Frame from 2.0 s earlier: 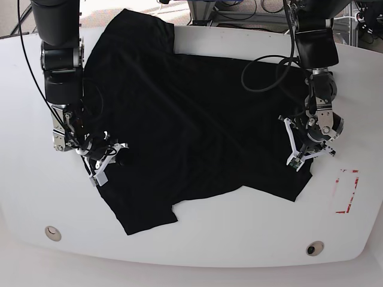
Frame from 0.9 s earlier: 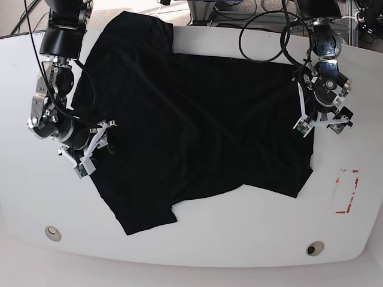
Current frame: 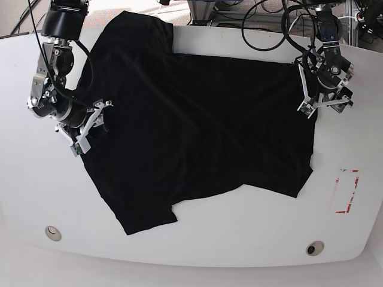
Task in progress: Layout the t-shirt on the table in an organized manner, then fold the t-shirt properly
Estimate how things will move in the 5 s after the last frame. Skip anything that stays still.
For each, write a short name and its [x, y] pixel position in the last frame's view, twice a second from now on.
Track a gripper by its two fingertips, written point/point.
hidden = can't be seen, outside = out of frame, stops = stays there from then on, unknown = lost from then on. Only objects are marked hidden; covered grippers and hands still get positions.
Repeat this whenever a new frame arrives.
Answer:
black t-shirt: [186, 123] [186, 123] [186, 123] [186, 123] [189, 121] [189, 121] [189, 122] [190, 122] [193, 121] stops
robot's left gripper: [324, 105]/[303, 89] [319, 99]/[303, 88] [315, 97]/[304, 89] [324, 101]/[305, 88] [339, 95]/[317, 87] [332, 91]/[311, 85] [327, 95]/[308, 90] [316, 92]/[313, 91] [321, 94]/[320, 94] stops
robot's right gripper: [114, 130]/[101, 136] [114, 130]/[100, 136] [103, 134]/[90, 138] [103, 134]/[90, 138] [103, 134]/[90, 138] [105, 133]/[91, 138] [105, 128]/[92, 133] [104, 128]/[91, 132] [72, 124]/[60, 125] [83, 97]/[72, 96] [93, 85]/[82, 83]

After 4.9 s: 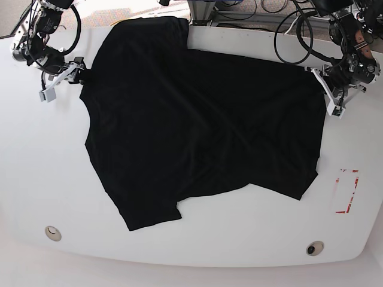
black t-shirt: [194, 121] [194, 122] [195, 122] [193, 127] [188, 148] [193, 179] [192, 211] [190, 241] [188, 257] [184, 255] [175, 259]
robot's left gripper: [321, 94]/[320, 93] [321, 94]/[320, 93] [326, 98]/[325, 98] [333, 119]/[332, 118] [346, 148]/[344, 147] [345, 213]/[344, 213] [323, 279]/[321, 278] outside outside outside outside
robot's right gripper: [90, 86]/[80, 84] [109, 83]/[99, 83] [107, 79]/[106, 79] [95, 93]/[94, 93] [73, 128]/[72, 128] [67, 178]/[67, 178] [60, 224]/[59, 224] [50, 267]/[49, 267] outside outside outside

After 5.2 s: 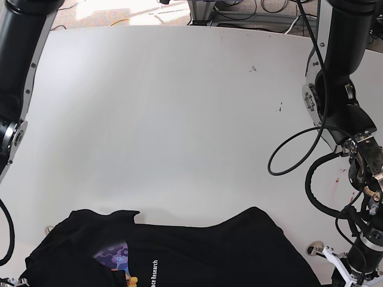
black t-shirt: [171, 262] [172, 254] [171, 240] [168, 200] [171, 163] [187, 142] [193, 121] [192, 119] [191, 122] [190, 124] [189, 124]
robot's left gripper: outside outside [330, 276]/[329, 275] [322, 224]/[321, 224] [319, 167]/[318, 167] [322, 124]/[321, 123] [326, 96]/[324, 96] [326, 94]/[324, 93] [321, 108]/[320, 107] [322, 123]/[321, 122] [320, 124]/[316, 123]
robot's right gripper: outside outside [24, 269]/[24, 270] [32, 215]/[31, 215] [62, 152]/[61, 152] [76, 111]/[75, 112] [79, 76]/[78, 77] [80, 77]/[80, 77] [83, 90]/[82, 90] [84, 89]/[83, 89] [89, 87]/[76, 89]

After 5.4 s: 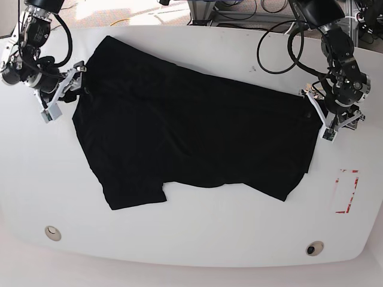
black t-shirt: [188, 124] [188, 124] [188, 124] [188, 124] [188, 124] [189, 128] [192, 136] stops
robot's left gripper: [331, 128]/[308, 119] [333, 130]/[310, 121] [339, 137]/[316, 128] [340, 137]/[318, 128] [340, 135]/[317, 126] [340, 135]/[317, 126] [340, 135]/[317, 125] [339, 131]/[317, 122] stops
robot's right gripper: [94, 91]/[75, 98] [97, 67]/[80, 69] [99, 59]/[85, 58] [117, 60]/[103, 60] [112, 57]/[111, 57] [108, 76]/[108, 76] [103, 114]/[103, 114] [103, 134]/[103, 134] [109, 133]/[94, 130] [118, 123]/[97, 128] [135, 118]/[114, 124]

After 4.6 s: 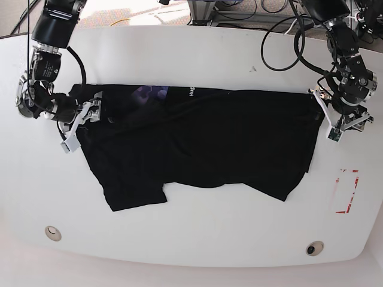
black t-shirt: [192, 138] [192, 138] [192, 138] [192, 138] [192, 138] [192, 138] [192, 138] [192, 138] [191, 137] [187, 132] [183, 127]
robot's left gripper: [339, 131]/[317, 122] [340, 131]/[317, 122] [339, 131]/[317, 122] [340, 132]/[317, 123] [358, 147]/[334, 140] [358, 143]/[334, 137] [357, 137]/[333, 130] [356, 137]/[333, 130] [356, 137]/[333, 130] [356, 137]/[333, 130] [340, 130]/[315, 119]
robot's right gripper: [120, 121]/[98, 127] [140, 117]/[119, 123] [156, 142]/[135, 149] [137, 129]/[115, 137] [103, 111]/[76, 127] [97, 97]/[70, 111] [95, 99]/[69, 108] [85, 104]/[75, 107] [82, 101]/[80, 101] [76, 86]/[73, 87] [82, 80]/[80, 81]

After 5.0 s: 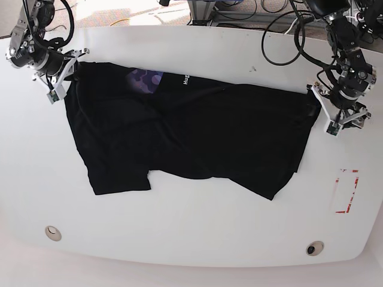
black t-shirt: [183, 127] [183, 127] [183, 127] [183, 127] [183, 128] [189, 126] [196, 118] [197, 105] [199, 96] stops
robot's left gripper: [340, 130]/[315, 119] [331, 124]/[301, 111] [332, 112]/[304, 101] [321, 118]/[296, 108] [307, 114]/[304, 113] [318, 101]/[317, 101] [322, 80]/[321, 80] [322, 60]/[321, 59] [326, 52]/[325, 51] [334, 71]/[333, 71] [360, 99]/[345, 93]
robot's right gripper: [82, 80]/[80, 81] [82, 83]/[80, 84] [83, 83]/[81, 84] [86, 81]/[84, 82] [86, 82]/[84, 82] [86, 81]/[84, 82] [83, 71]/[81, 72] [80, 60]/[78, 61] stops

